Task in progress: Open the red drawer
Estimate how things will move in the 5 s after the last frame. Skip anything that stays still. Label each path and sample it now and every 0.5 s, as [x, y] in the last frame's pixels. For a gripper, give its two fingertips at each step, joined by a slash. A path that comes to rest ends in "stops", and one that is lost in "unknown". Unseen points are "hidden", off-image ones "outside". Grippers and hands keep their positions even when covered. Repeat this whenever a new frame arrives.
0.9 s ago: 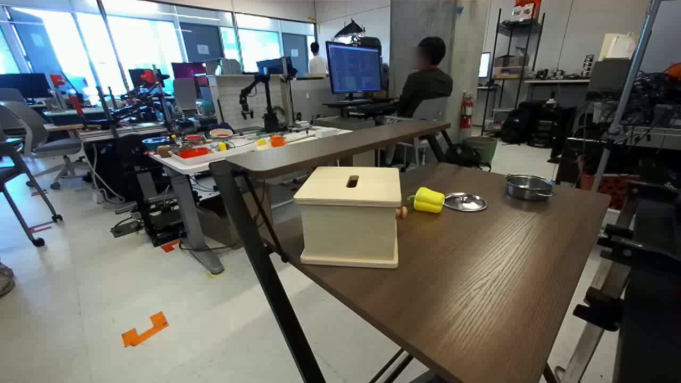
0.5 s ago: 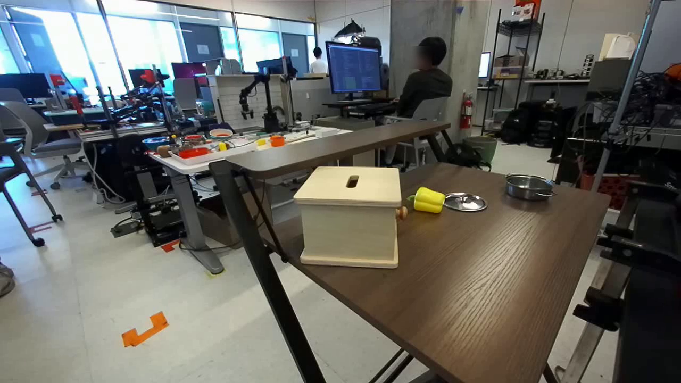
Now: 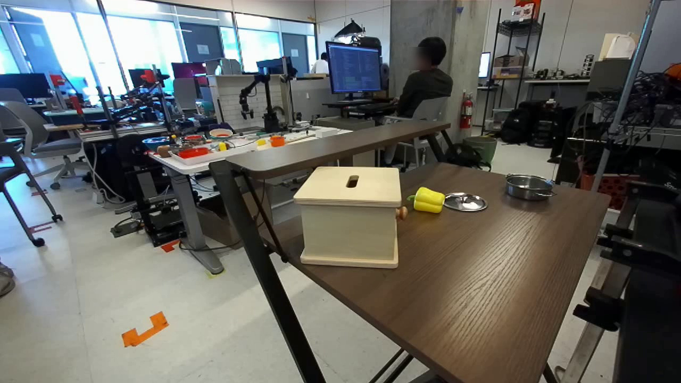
gripper: outside outside outside outside [506, 115]/[537, 126] [461, 177]/[481, 203] [429, 194]/[433, 224] [418, 202]/[409, 234] [413, 206]/[401, 237] [411, 213]/[403, 241] [409, 211]/[406, 237]

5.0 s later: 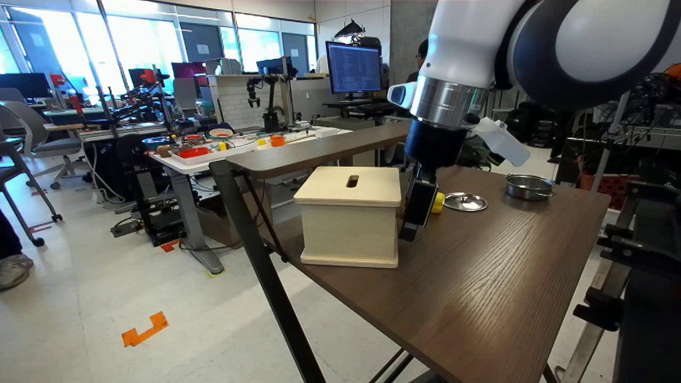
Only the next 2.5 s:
red-fronted wooden drawer: [356, 216] [356, 216] [359, 216] [383, 214] [407, 215] [416, 217]
gripper: [409, 211]/[406, 237] [401, 218]/[399, 230] [402, 218]/[401, 226] [426, 217]/[426, 225] [452, 218]/[453, 227] [464, 213]/[468, 233]

